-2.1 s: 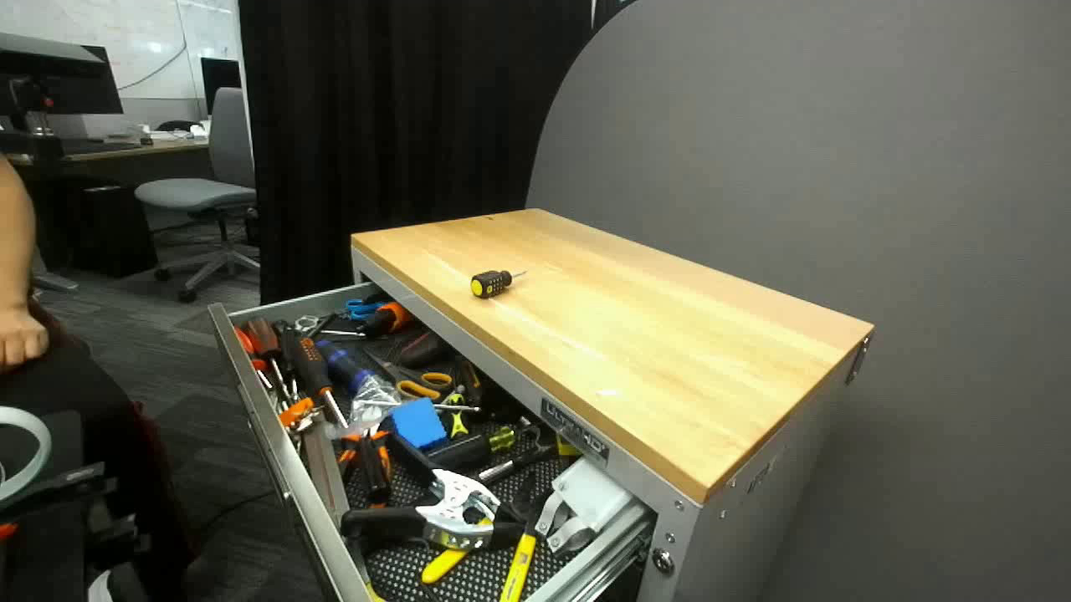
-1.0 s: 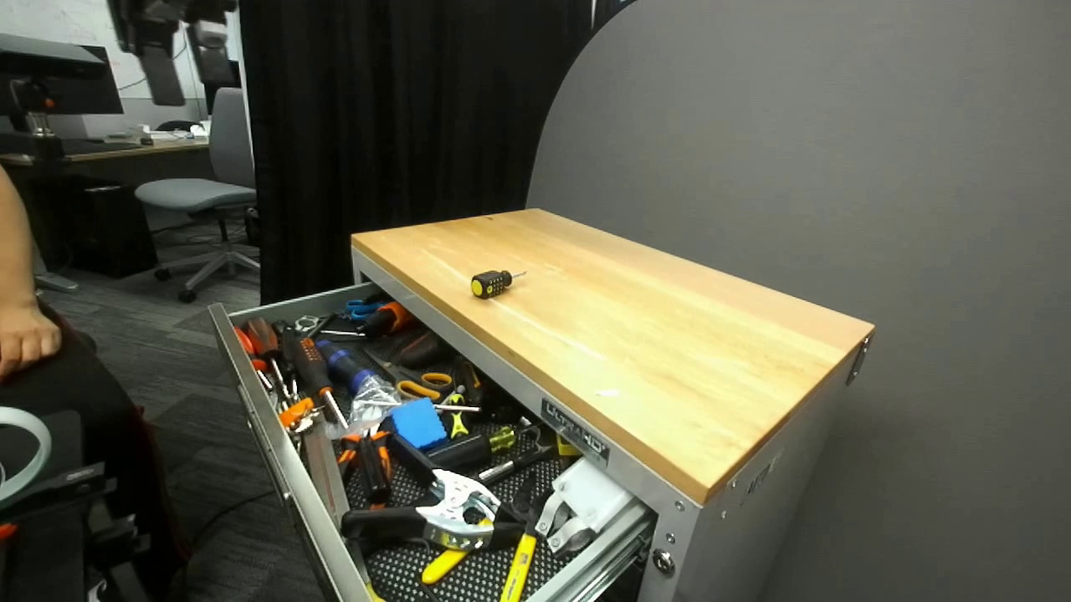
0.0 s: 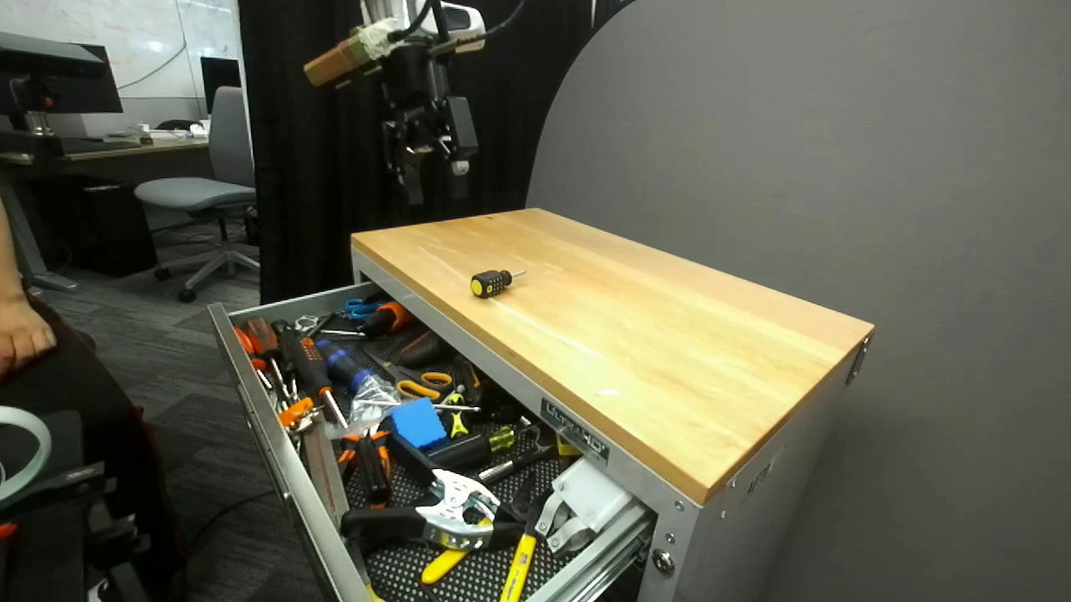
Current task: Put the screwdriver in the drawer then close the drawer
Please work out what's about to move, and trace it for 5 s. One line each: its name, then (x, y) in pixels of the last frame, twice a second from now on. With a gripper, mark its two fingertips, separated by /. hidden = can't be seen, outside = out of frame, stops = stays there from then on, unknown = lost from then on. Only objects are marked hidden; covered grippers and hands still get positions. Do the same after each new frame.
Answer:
stubby black and yellow screwdriver: (495, 283) (495, 283) (495, 283) (495, 283) (497, 283) (498, 284) (496, 294) (474, 308) (438, 327) (412, 355) (400, 368)
gripper: (461, 197)/(420, 205) (475, 249)/(436, 249) (485, 262)/(454, 257) (498, 273)/(475, 267) (502, 279)/(493, 276) (502, 278)/(497, 276) (497, 287)/(493, 285) (480, 300)/(476, 298) (431, 329)/(428, 327) (365, 294)/(361, 293) (266, 293)/(252, 291)

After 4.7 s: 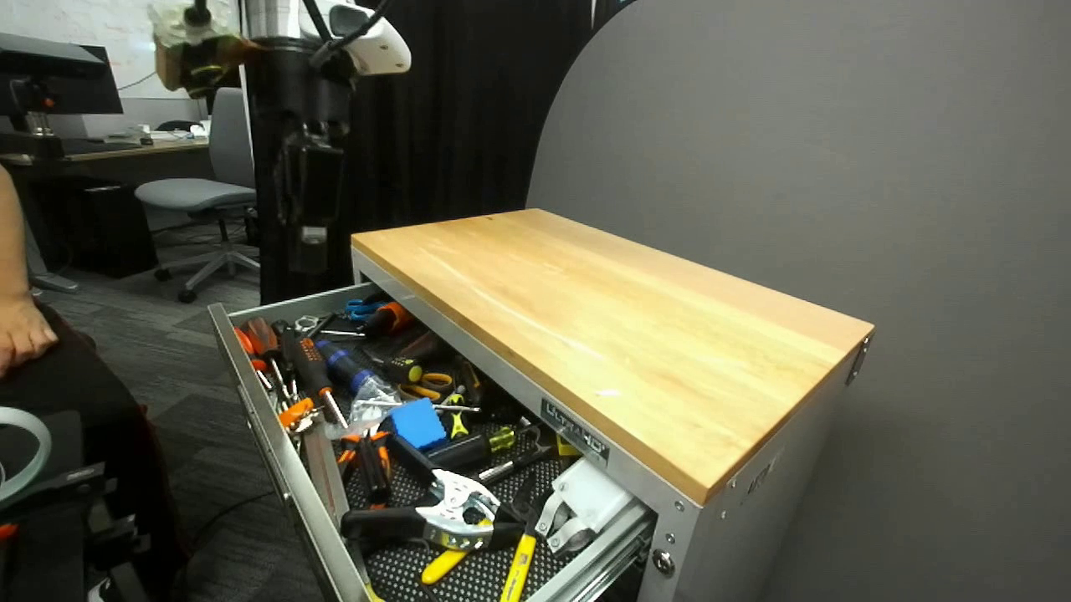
stubby black and yellow screwdriver: (400, 368) (400, 369) (400, 370) (400, 370) (407, 368) (423, 363) hidden hidden hidden hidden hidden
wide metal tool drawer: (422, 448) (422, 448) (422, 448) (422, 448) (429, 446) (461, 436) (494, 424) (516, 415) (529, 411) (540, 406) (546, 404)
gripper: (317, 271)/(307, 271) (191, 369)/(191, 353) (120, 514)/(146, 463) (159, 589)/(174, 525) (237, 577)/(239, 548) (285, 531)/(285, 531) (344, 487)/(344, 487) (388, 459)/(387, 459) (411, 431)/(410, 430) (426, 402)/(426, 402) (427, 379)/(426, 379)

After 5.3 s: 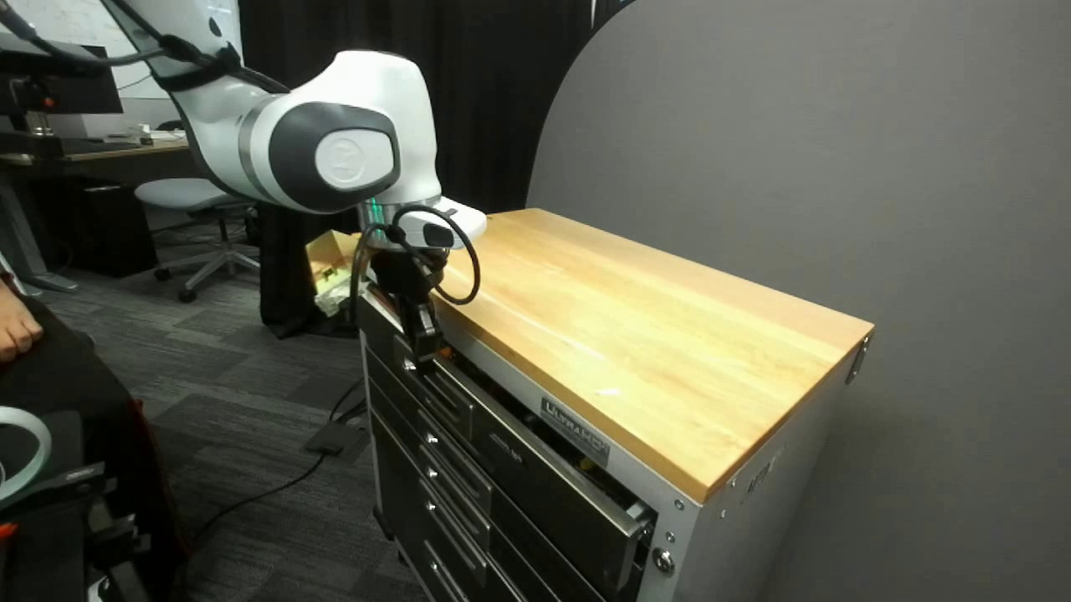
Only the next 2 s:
gripper: (426, 373)/(426, 373) (428, 371)/(428, 371) (430, 366)/(429, 365) (427, 358)/(427, 358) (405, 296)/(400, 293)

